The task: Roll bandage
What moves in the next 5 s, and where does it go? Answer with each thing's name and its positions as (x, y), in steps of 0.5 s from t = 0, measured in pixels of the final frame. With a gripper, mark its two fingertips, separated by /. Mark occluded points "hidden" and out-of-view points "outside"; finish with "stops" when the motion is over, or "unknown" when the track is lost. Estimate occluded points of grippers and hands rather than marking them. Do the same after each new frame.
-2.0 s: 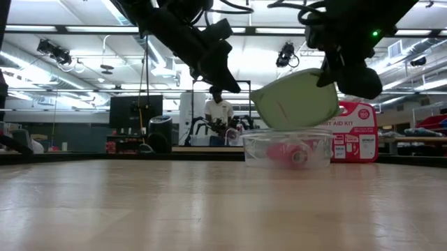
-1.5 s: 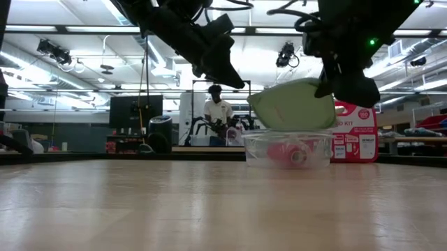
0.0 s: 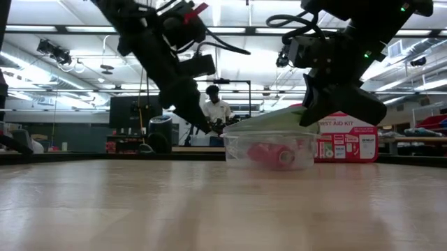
pale green lid: (274, 122) (265, 119) (264, 118) (262, 116) (258, 114) (261, 115) (266, 116) (268, 122) stops
clear plastic container: (270, 151) (261, 151) (260, 151) (259, 151) (255, 150) (256, 150) (258, 150) stops
red bandage roll: (271, 155) (262, 155) (257, 155) (254, 155) (246, 155) (245, 155) (246, 154) (248, 155) (249, 155) (248, 155) (245, 155)
robot's left gripper: (209, 131)/(209, 132) (212, 132)/(212, 133) (210, 133)/(211, 134) (208, 134)/(209, 136) (202, 140)/(202, 141) (208, 135)/(209, 136) (207, 136)/(208, 137) (209, 134)/(210, 135) (210, 133)/(211, 134) (205, 137)/(206, 138) (205, 138)/(205, 139)
robot's right gripper: (303, 126)/(301, 123) (290, 122)/(288, 119) (275, 118)/(274, 116) (267, 113)/(267, 111) (260, 108)/(260, 107) (257, 107)/(257, 106) (260, 112)/(258, 111) (261, 115)/(256, 114) (259, 113)/(253, 112) (275, 100)/(270, 102) (346, 132)/(342, 128)

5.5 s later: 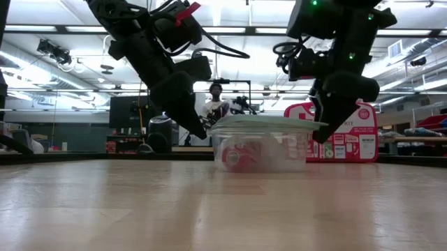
pale green lid: (267, 123) (264, 121) (260, 119) (259, 119) (259, 119) (259, 120) (257, 123) (258, 123) (256, 123) stops
robot's left gripper: (205, 138)/(205, 139) (207, 137)/(208, 137) (208, 136)/(208, 136) (200, 139)/(199, 138) (186, 131)/(182, 129) (203, 95)/(200, 99) (212, 121)/(207, 130) (221, 118)/(217, 126) (224, 116)/(221, 124) (231, 110)/(228, 118) (231, 111)/(229, 119)
robot's right gripper: (319, 142)/(315, 139) (325, 140)/(323, 142) (314, 122)/(312, 125) (334, 129)/(331, 128) (328, 130)/(325, 130) (317, 128)/(316, 128) (314, 128)/(313, 127) (306, 124)/(305, 125) (319, 123)/(317, 124) (310, 147)/(310, 146) (308, 145)/(307, 145)

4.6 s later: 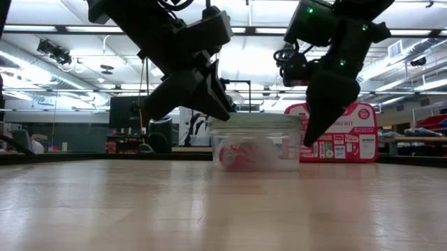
pale green lid: (256, 121) (253, 123) (253, 123) (252, 124) (246, 124) stops
clear plastic container: (256, 149) (251, 150) (251, 150) (251, 150) (245, 150) stops
red bandage roll: (240, 155) (235, 156) (235, 156) (234, 156) (228, 156) stops
robot's left gripper: (231, 110)/(229, 118) (232, 108)/(230, 116) (240, 92)/(239, 98) (224, 116)/(224, 119) (215, 125)/(213, 128) (221, 117)/(219, 120) (207, 113)/(205, 116) (180, 117)/(173, 119) (200, 124)/(196, 128) (193, 130)/(189, 134) (194, 129)/(191, 133)
robot's right gripper: (306, 145)/(306, 145) (315, 147)/(314, 147) (314, 130)/(314, 129) (287, 116)/(289, 116) (275, 111)/(276, 112) (271, 108)/(274, 109) (279, 121)/(283, 120) (274, 133)/(277, 132) (270, 131)/(273, 131) (271, 132)/(274, 131) (265, 127)/(268, 128)

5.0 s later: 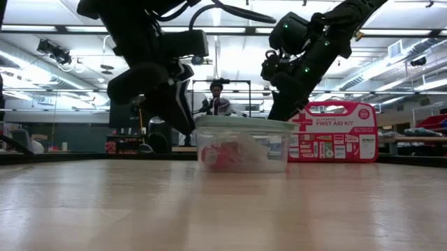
pale green lid: (244, 124) (244, 124) (244, 124) (240, 126) (242, 121) (234, 122) (233, 122) (231, 122) (229, 121) (237, 122) (243, 122)
clear plastic container: (242, 150) (242, 150) (242, 150) (240, 150) (242, 149) (234, 149) (233, 149) (231, 149) (229, 149) (237, 149) (243, 149)
red bandage roll: (225, 156) (225, 156) (225, 156) (223, 156) (225, 156) (215, 158) (213, 158) (210, 158) (208, 158) (216, 157) (223, 157)
robot's left gripper: (194, 129)/(191, 133) (186, 127)/(183, 132) (216, 104)/(214, 107) (204, 133)/(202, 137) (207, 119)/(205, 120) (209, 124)/(208, 126) (208, 124)/(207, 126) (207, 125)/(206, 126) (211, 122)/(210, 123) (242, 19)/(238, 6) (234, 29)/(230, 12)
robot's right gripper: (265, 127)/(268, 128) (265, 119)/(268, 120) (253, 103)/(255, 107) (254, 136)/(257, 137) (255, 94)/(256, 99) (261, 135)/(262, 137) (257, 129)/(256, 131) (241, 91)/(241, 96) (251, 133)/(252, 136) (259, 125)/(260, 129) (260, 120)/(259, 124)

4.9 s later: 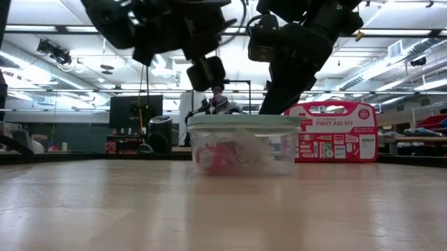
pale green lid: (244, 122) (242, 122) (249, 121) (250, 122) (250, 122) (247, 124) (238, 127) (234, 128) stops
clear plastic container: (244, 149) (242, 149) (249, 149) (249, 149) (249, 149) (247, 150) (237, 150) (233, 150) stops
red bandage roll: (223, 157) (221, 157) (228, 157) (229, 157) (229, 157) (227, 157) (218, 156) (213, 155) stops
robot's left gripper: (233, 18)/(228, 1) (223, 26)/(219, 10) (224, 25)/(224, 24) (239, 45)/(239, 45) (244, 61)/(244, 61) (247, 57)/(247, 57) (254, 87)/(254, 87) (223, 80)/(223, 80) (216, 91)/(216, 91) (219, 87)/(219, 87) (216, 54)/(216, 54)
robot's right gripper: (261, 120)/(260, 125) (258, 116)/(257, 122) (256, 114)/(255, 120) (257, 117)/(257, 123) (258, 118)/(257, 123) (258, 118)/(257, 124) (258, 110)/(258, 115) (244, 107)/(247, 107) (245, 135)/(248, 135) stops

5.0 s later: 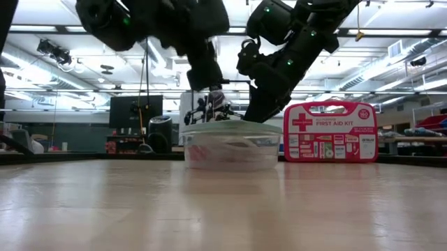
pale green lid: (232, 128) (233, 128) (235, 128) (236, 128) (238, 128) (237, 128) (237, 128) (238, 128) (242, 127) (247, 127) (253, 127)
clear plastic container: (231, 150) (233, 150) (235, 150) (236, 150) (238, 150) (237, 150) (237, 150) (238, 150) (242, 150) (247, 150) (252, 150)
red bandage roll: (210, 155) (212, 155) (213, 155) (214, 155) (217, 155) (216, 155) (215, 155) (216, 155) (221, 155) (226, 155) (232, 155)
robot's left gripper: (216, 54)/(216, 54) (218, 46)/(218, 46) (214, 62)/(214, 62) (214, 89)/(214, 89) (220, 103)/(220, 103) (226, 54)/(226, 54) (222, 35)/(222, 35) (224, 55)/(224, 55) (221, 92)/(221, 92) (234, 102)/(234, 102) (236, 39)/(236, 39)
robot's right gripper: (245, 136)/(248, 137) (244, 134)/(246, 135) (245, 132)/(247, 133) (245, 131)/(248, 133) (245, 131)/(247, 133) (244, 129)/(246, 132) stops

